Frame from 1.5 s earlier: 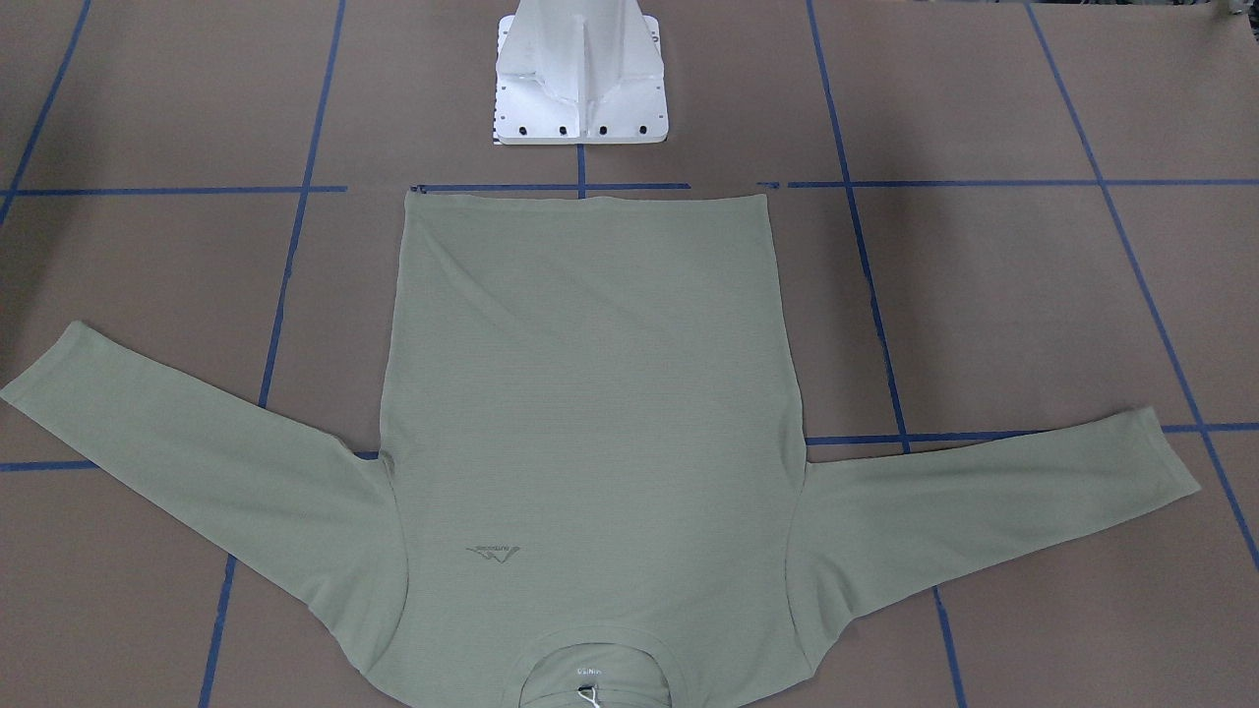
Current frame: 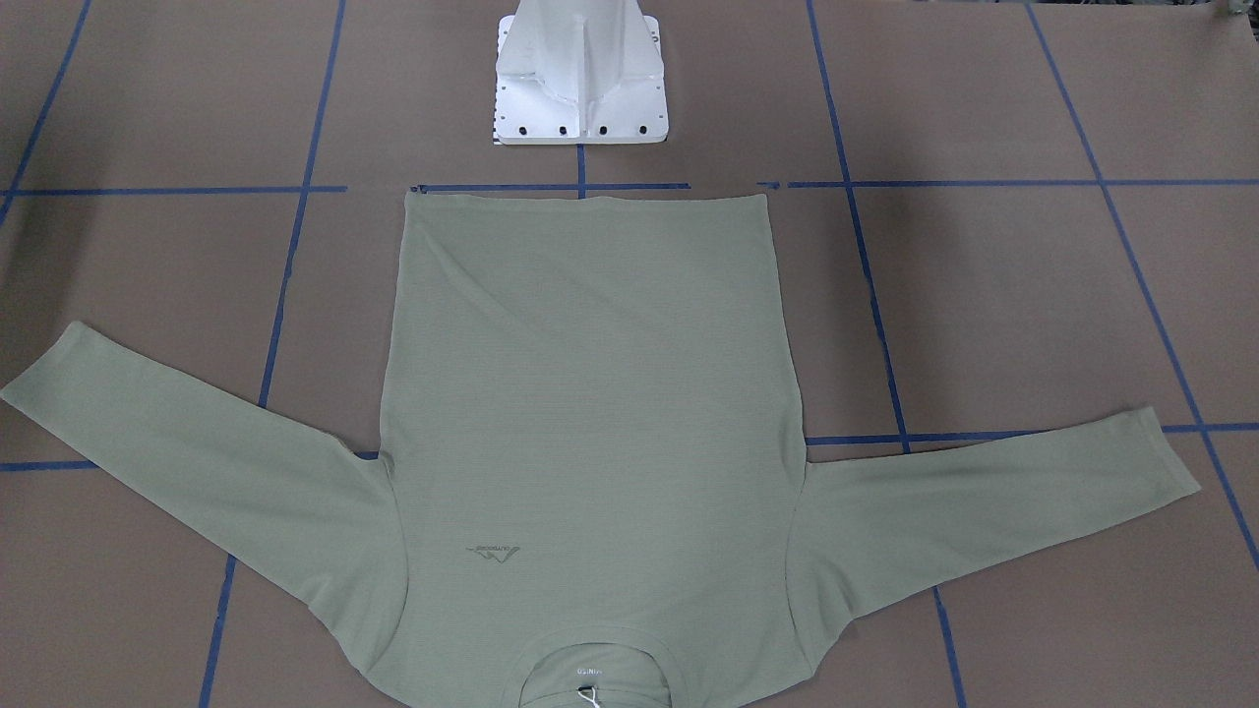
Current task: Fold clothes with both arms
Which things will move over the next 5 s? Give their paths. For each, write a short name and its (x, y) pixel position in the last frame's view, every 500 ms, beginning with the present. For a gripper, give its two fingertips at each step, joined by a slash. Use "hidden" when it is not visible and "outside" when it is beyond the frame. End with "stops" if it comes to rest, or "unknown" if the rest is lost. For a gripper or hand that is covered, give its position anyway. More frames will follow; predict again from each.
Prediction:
robot's right gripper: outside outside outside (31, 389)/outside (43, 394)/outside (34, 398)/outside (34, 396)/outside (41, 396)/outside (25, 400)/(19, 400) (19, 398)/(17, 398) (18, 371)/(15, 371)

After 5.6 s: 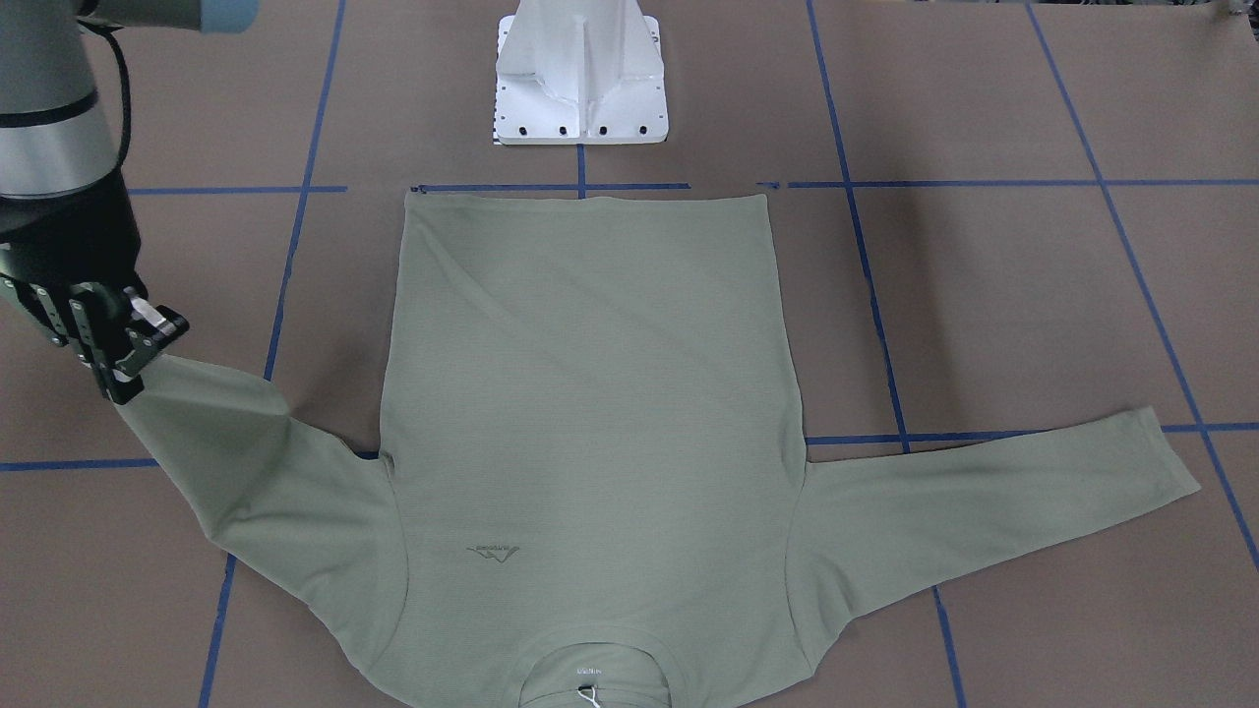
green long-sleeve shirt: (604, 472) (629, 470) (635, 470) stops
robot's left gripper: outside outside outside outside outside outside outside outside/(1220, 303) (1244, 366)/(1158, 340) (1210, 381)/(1136, 359) (1164, 390)/(1105, 369)
robot's right gripper: (130, 400)/(127, 398) (432, 500)/(429, 498) (636, 517)/(633, 515) (731, 478)/(728, 477) (765, 453)/(752, 449) (804, 462)/(726, 437) (717, 502)/(605, 478) (302, 529)/(168, 541) outside outside outside

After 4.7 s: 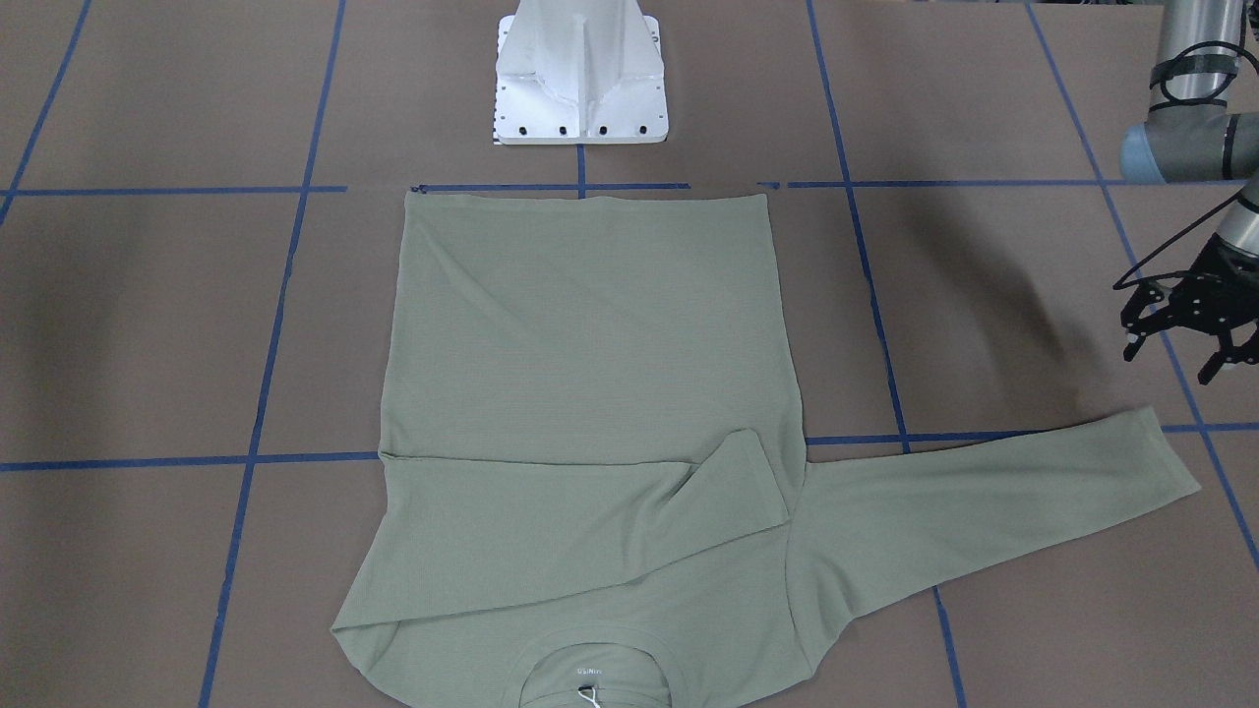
green long-sleeve shirt: (639, 468) (639, 468) (639, 468) (639, 468) (639, 468) (639, 468) (639, 469) (638, 469) (636, 470) (617, 467) (598, 465)
robot's left gripper: (1189, 381)/(1121, 360) (1159, 400)/(1101, 379) (1150, 421)/(1101, 399) (1171, 422)/(1121, 401) (1165, 422)/(1131, 407) (1165, 422)/(1133, 409) (1158, 420)/(1138, 412) (1164, 426)/(1163, 426) (1179, 467)/(1178, 466) (981, 480)/(981, 480) (625, 468)/(625, 468)

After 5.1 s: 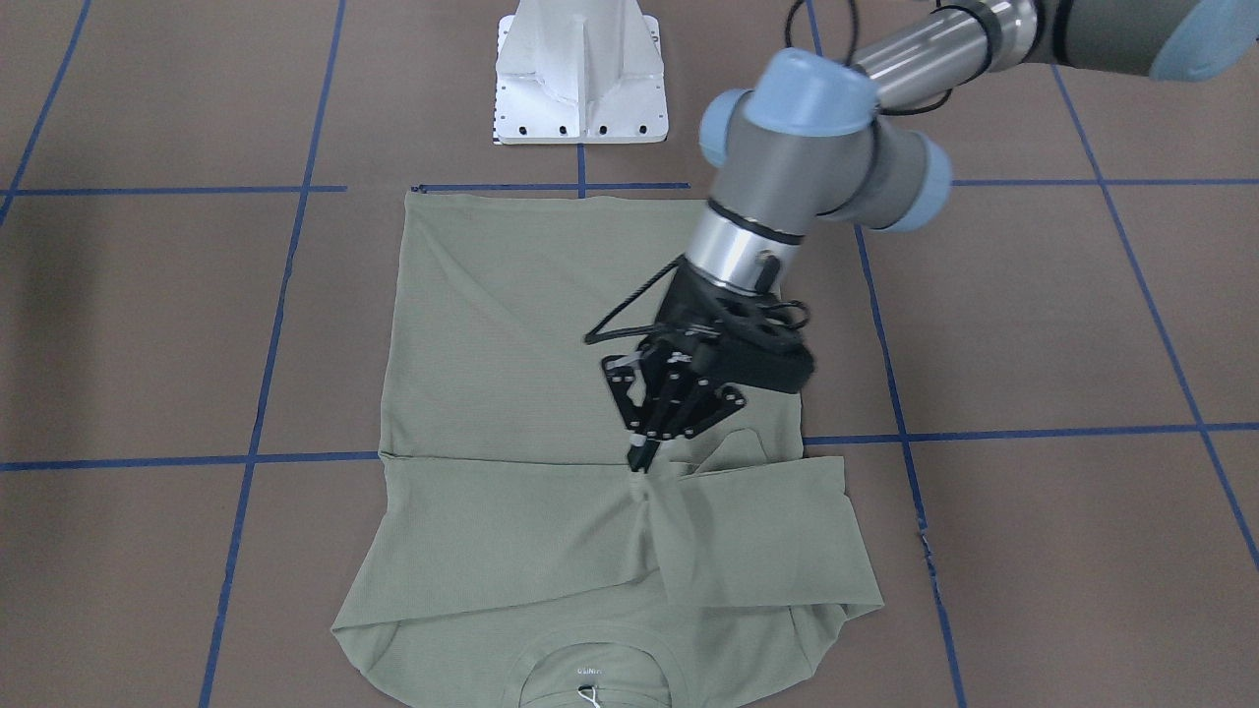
robot's left gripper: (592, 467)/(591, 467) (465, 422)/(464, 422) (428, 392)/(426, 391) (454, 393)/(411, 375) (647, 428)/(569, 396) (862, 421)/(783, 382) (1026, 420)/(942, 376) (1060, 414)/(975, 368) stops
robot's right gripper: outside outside outside outside outside (272, 436)/(175, 450) (486, 442)/(406, 444) (556, 433)/(494, 434) (545, 435)/(502, 436) (539, 434)/(507, 435) (525, 439)/(523, 439)

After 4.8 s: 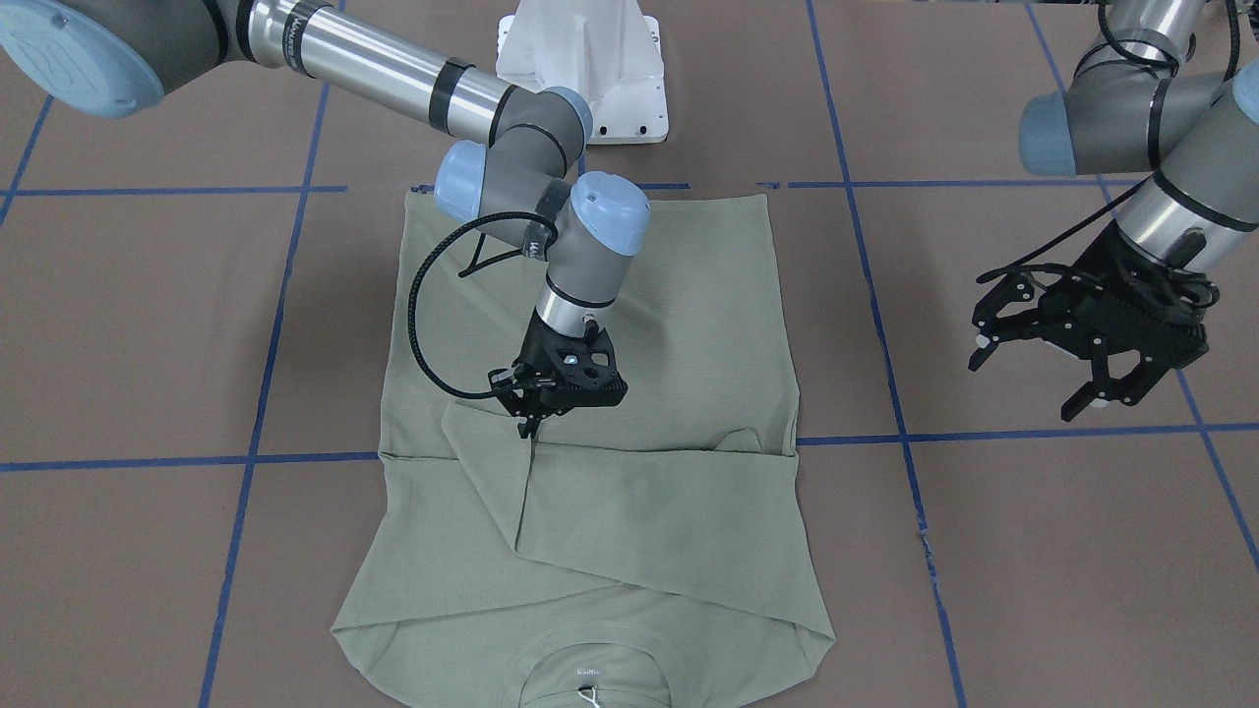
robot's left gripper: (1059, 413)/(974, 368) (1058, 413)/(974, 368) (1054, 409)/(970, 365) (1053, 409)/(968, 364) (1031, 390)/(946, 350) (912, 293)/(839, 267) (801, 219)/(742, 205) (760, 196)/(724, 195) (768, 204)/(733, 205) stops
robot's right gripper: (527, 435)/(522, 435) (489, 464)/(487, 465) (395, 507)/(393, 507) (389, 520)/(378, 522) (451, 476)/(380, 483) (402, 322)/(329, 325) (387, 216)/(337, 214) (392, 192)/(350, 188) stops

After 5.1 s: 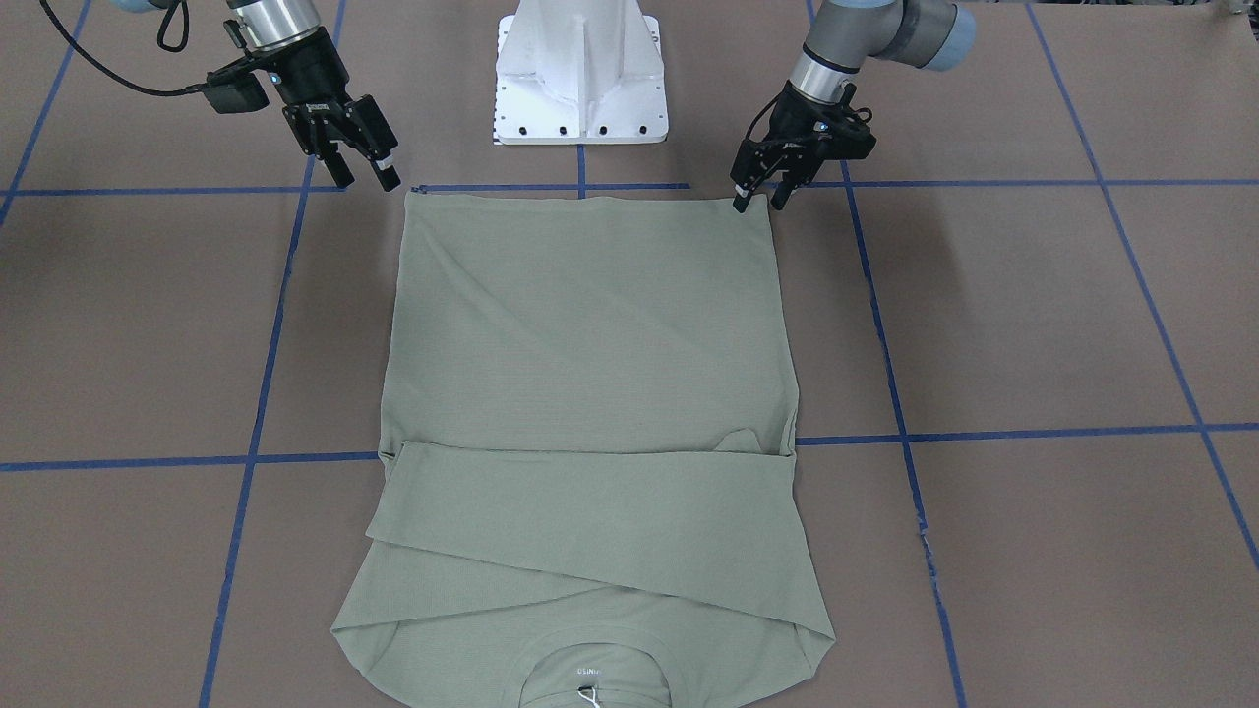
green long-sleeve shirt: (588, 462) (588, 462) (588, 462) (588, 462) (587, 462) (586, 462) (586, 462) (583, 436) (577, 374) (574, 329) (581, 342)
robot's left gripper: (773, 210)/(738, 211) (760, 211)/(732, 212) (742, 208)/(739, 208) (724, 183)/(722, 183) (718, 173)/(715, 173) (716, 171)/(714, 171) (716, 171)/(714, 171) (716, 171)/(714, 171) (711, 134)/(709, 134) outside (730, 52)/(727, 50)
robot's right gripper: (394, 191)/(351, 189) (394, 191)/(352, 188) (401, 193)/(359, 190) (408, 191)/(368, 184) (438, 199)/(396, 192) (437, 208)/(397, 200) (435, 210)/(402, 203) (422, 211)/(419, 210) (406, 168)/(404, 168) (365, 37)/(363, 37) (392, 85)/(390, 84)

